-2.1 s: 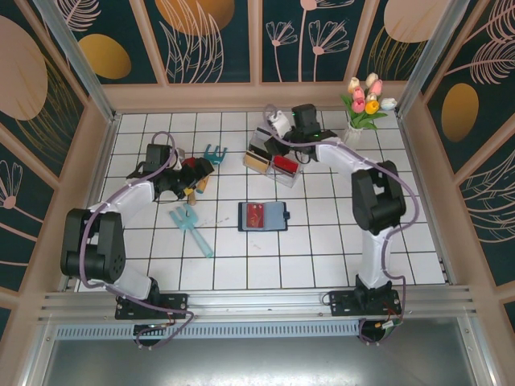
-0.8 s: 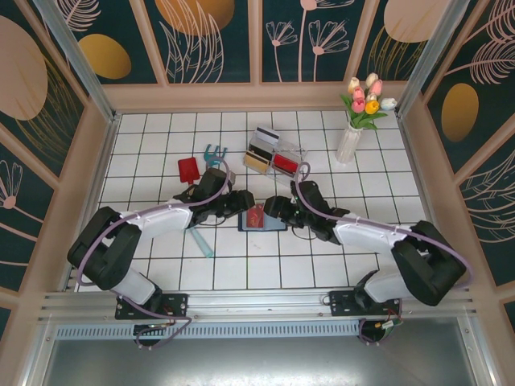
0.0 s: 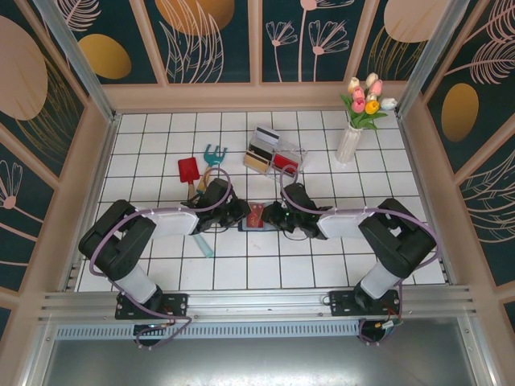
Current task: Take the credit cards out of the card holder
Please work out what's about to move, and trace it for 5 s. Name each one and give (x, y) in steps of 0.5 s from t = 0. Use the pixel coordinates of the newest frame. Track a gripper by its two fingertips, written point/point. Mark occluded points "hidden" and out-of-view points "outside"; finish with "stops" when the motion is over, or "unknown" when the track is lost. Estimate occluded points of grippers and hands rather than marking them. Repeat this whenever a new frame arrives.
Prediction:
red credit card: (255, 216) (255, 216) (255, 216) (256, 216) (257, 216) (258, 216) (258, 216) (259, 214) (265, 205) (270, 196) (273, 186)
robot's left gripper: (245, 213)/(249, 211) (243, 219)/(247, 216) (244, 219)/(247, 216) (244, 219)/(247, 216) (243, 219)/(247, 216) (248, 211)/(251, 208) (249, 216)/(252, 214) (247, 219)/(250, 217) (247, 219)/(250, 217) (249, 216)/(256, 212) (258, 190)/(269, 182)
robot's right gripper: (262, 216)/(266, 218) (262, 217)/(265, 219) (262, 220)/(265, 221) (262, 220)/(264, 221) (264, 220)/(265, 221) (266, 219)/(269, 221) (265, 221)/(269, 223) (264, 221)/(266, 223) (270, 221)/(271, 221) (283, 212)/(283, 212) (280, 192)/(281, 192)

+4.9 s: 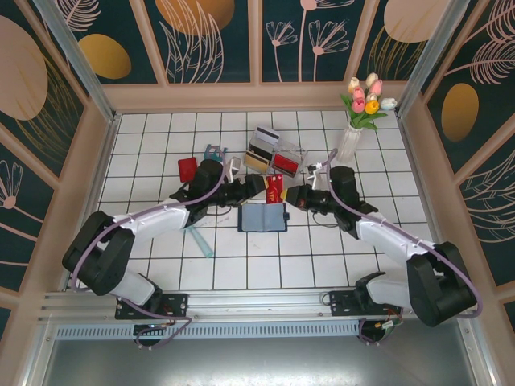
red credit card: (274, 189) (270, 176) (267, 170) (267, 170) (269, 166) (282, 162) stops
robot's left gripper: (254, 194)/(267, 185) (266, 174)/(270, 170) (267, 166)/(267, 166) (267, 165)/(267, 165) (264, 171)/(267, 166) (225, 185)/(242, 173) (208, 197)/(229, 186) stops
robot's right gripper: (282, 195)/(282, 195) (278, 182)/(278, 182) (274, 175)/(275, 177) (275, 165)/(275, 166) (273, 162)/(273, 162) (291, 158)/(292, 158) (285, 155)/(286, 155) (285, 160)/(285, 159) (285, 161)/(285, 161) (282, 161)/(282, 161) (281, 158)/(283, 156)

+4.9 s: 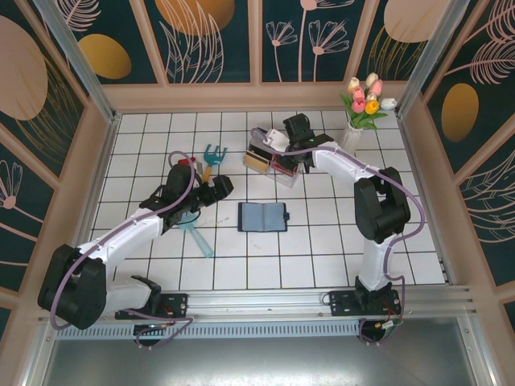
robot's left gripper: (209, 196)/(229, 185) (209, 197)/(229, 186) (224, 205)/(232, 200) (239, 222)/(246, 219) (245, 219)/(249, 217) (243, 221)/(248, 219) (243, 222)/(249, 220) (253, 220)/(256, 219) (244, 217)/(251, 215) (243, 220)/(248, 219) (252, 219)/(252, 219)
robot's right gripper: (281, 158)/(283, 156) (279, 155)/(284, 149) (271, 176)/(282, 175) (264, 211)/(275, 213) (267, 218)/(277, 221) stops

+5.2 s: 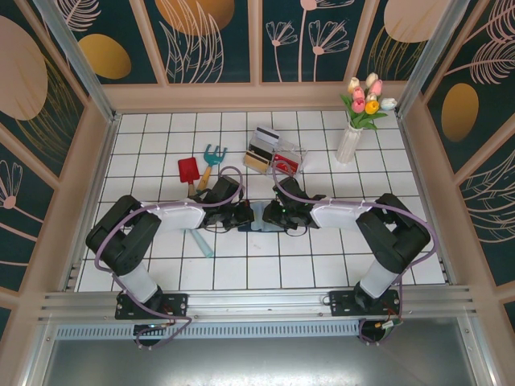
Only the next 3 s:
robot's left gripper: (253, 219)/(253, 219) (237, 199)/(254, 195) (173, 162)/(202, 152) (125, 184)/(153, 168) (115, 196)/(143, 181) (128, 184)/(157, 176) (134, 181)/(163, 175)
robot's right gripper: (267, 218)/(273, 220) (270, 204)/(283, 208) (331, 146)/(358, 158) (361, 161)/(389, 175) (361, 178)/(389, 189) (349, 173)/(377, 178) (344, 174)/(371, 176)

